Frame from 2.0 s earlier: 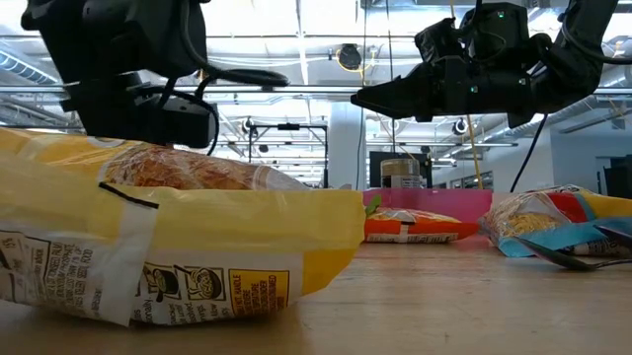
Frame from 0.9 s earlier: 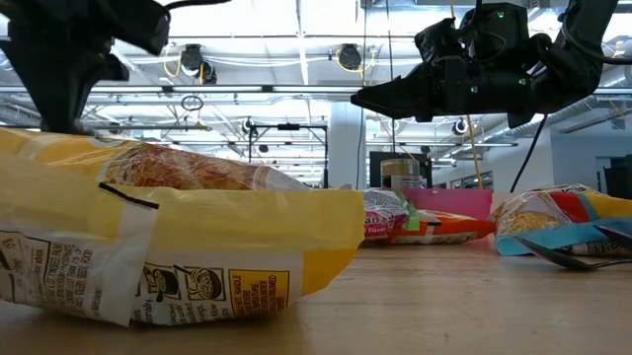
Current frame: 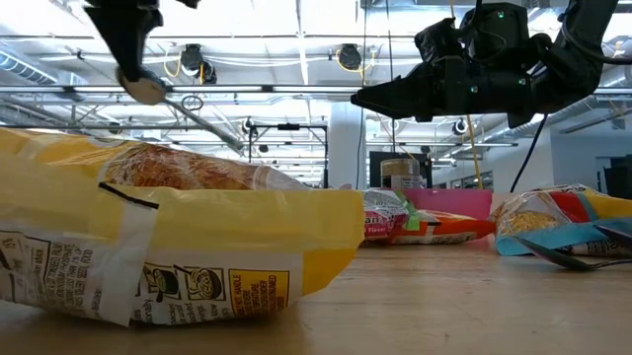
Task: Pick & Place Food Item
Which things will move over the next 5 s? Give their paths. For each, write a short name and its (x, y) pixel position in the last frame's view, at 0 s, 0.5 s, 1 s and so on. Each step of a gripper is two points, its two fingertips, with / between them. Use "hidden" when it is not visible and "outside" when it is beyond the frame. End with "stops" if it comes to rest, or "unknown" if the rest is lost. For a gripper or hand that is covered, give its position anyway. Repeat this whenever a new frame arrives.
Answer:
metal spoon: (176, 109) (194, 119) (179, 136) (174, 156) hidden hidden hidden hidden hidden hidden hidden
robot's left gripper: (132, 86)/(132, 86) (160, 105)/(160, 105) (150, 121)/(150, 121) (143, 156)/(143, 156) (140, 172)/(140, 173) (144, 178)/(144, 179) (143, 179)/(141, 181) (148, 168)/(144, 173) (193, 116)/(193, 115) (229, 39)/(225, 26) (250, 69)/(243, 57)

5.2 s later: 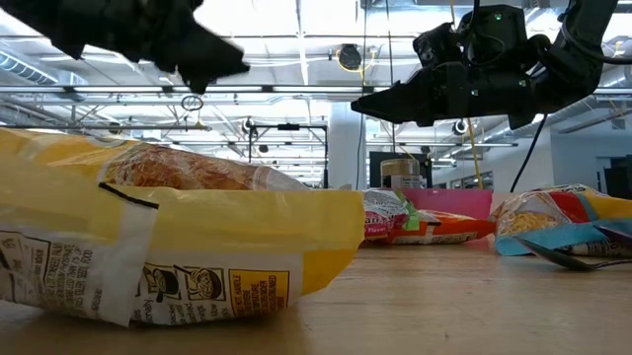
pink and green ramen packet: (363, 215) (363, 215) (363, 215) (363, 215) (360, 215) (352, 213) (350, 203) (369, 160) (376, 150) stops
robot's left gripper: (253, 64)/(246, 51) (263, 117)/(258, 106) (265, 120)/(259, 111) (259, 126)/(251, 119) (267, 119)/(261, 113) (263, 127)/(257, 121) (261, 125)/(254, 116) (265, 114)/(257, 106) (293, 67)/(284, 58) (337, 81)/(331, 74) (363, 91)/(358, 82)
robot's right gripper: (357, 110)/(351, 113) (359, 116)/(353, 123) (363, 133)/(361, 147) (386, 168)/(397, 184) (389, 201)/(405, 217) (381, 209)/(389, 217) (365, 185)/(365, 186) (374, 99)/(374, 99) (381, 87)/(381, 87) stops

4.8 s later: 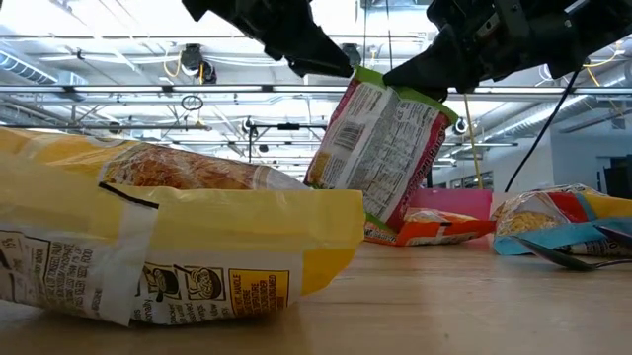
pink and green ramen packet: (378, 150) (377, 151) (377, 152) (372, 136) (364, 115) (359, 106) (356, 110) (358, 115) (360, 117) stops
robot's left gripper: (357, 73)/(352, 64) (366, 97)/(361, 90) (365, 92)/(365, 91) (359, 101)/(359, 101) (351, 55)/(351, 55) (349, 50)/(349, 50) (348, 55)/(347, 55) (344, 44)/(343, 44) (346, 10)/outside (367, 55)/(363, 45) (372, 76)/(369, 67)
robot's right gripper: (383, 88)/(383, 88) (385, 88)/(385, 88) (385, 88)/(385, 88) (382, 64)/(376, 74) (381, 74)/(375, 88) (381, 80)/(377, 89) (380, 88)/(380, 88) stops

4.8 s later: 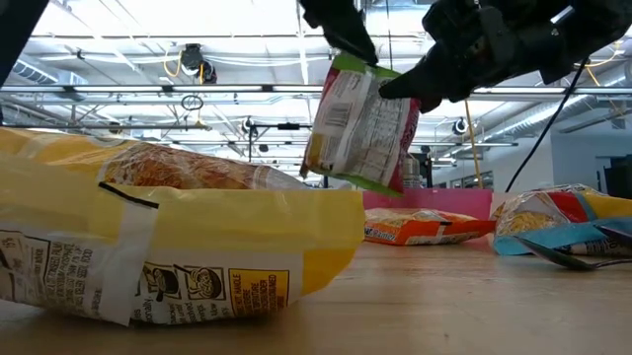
pink and green ramen packet: (361, 124) (358, 115) (347, 110) (327, 110) (302, 95) (283, 97) (277, 135) (270, 148) (273, 139) (269, 145) (274, 137)
robot's left gripper: (376, 67)/(373, 57) (368, 80)/(363, 67) (369, 73)/(368, 71) (348, 75)/(348, 75) (303, 48)/(303, 48) (291, 67)/(291, 67) (280, 113)/(280, 113) (279, 116)/(279, 116) (278, 106)/(278, 106) (270, 114)/(270, 114) (271, 106)/(271, 106)
robot's right gripper: (380, 99)/(380, 99) (374, 76)/(374, 76) (374, 77)/(374, 77) (373, 77)/(371, 80) (368, 67)/(363, 82) (369, 67)/(364, 82) (365, 76)/(364, 90) (376, 83)/(375, 98) (379, 68)/(377, 82) (377, 59)/(378, 70) (379, 92)/(380, 103)

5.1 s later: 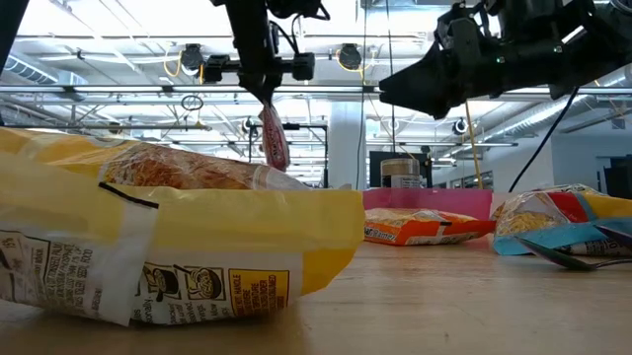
pink and green ramen packet: (275, 136) (268, 157) (265, 176) (254, 182) hidden hidden hidden (264, 171) (264, 174) (262, 179) (259, 183)
robot's left gripper: (272, 107)/(272, 107) (269, 125)/(269, 125) (265, 144)/(265, 144) (250, 149)/(250, 149) (248, 168)/(248, 168) (250, 169)/(250, 169) (254, 166)/(254, 166) (262, 137)/(262, 137) (262, 141)/(262, 141) (260, 149)/(260, 149) (256, 155)/(258, 156)
robot's right gripper: (379, 93)/(380, 104) (406, 90)/(402, 106) (429, 97)/(419, 114) (431, 98)/(422, 114) (431, 99)/(422, 112) (431, 101)/(422, 114) stops

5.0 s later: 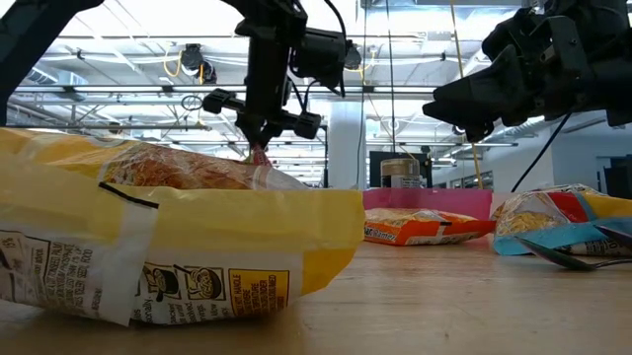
robot's left gripper: (256, 156)/(258, 156) (251, 156)/(262, 160) (248, 141)/(274, 147) (255, 93)/(281, 95) (332, 91)/(351, 84) (302, 171)/(314, 169) (257, 200)/(268, 203) (248, 198)/(258, 202) (254, 179)/(264, 182) (215, 72)/(218, 65) (175, 44)/(169, 37)
robot's right gripper: (431, 104)/(422, 117) (431, 106)/(422, 119) (431, 108)/(423, 120) (434, 120)/(425, 130) (435, 123)/(426, 132) (431, 97)/(421, 108) (425, 86)/(417, 97) (424, 105)/(417, 114) (425, 108)/(418, 119) (428, 82)/(420, 100) (434, 58)/(423, 78)

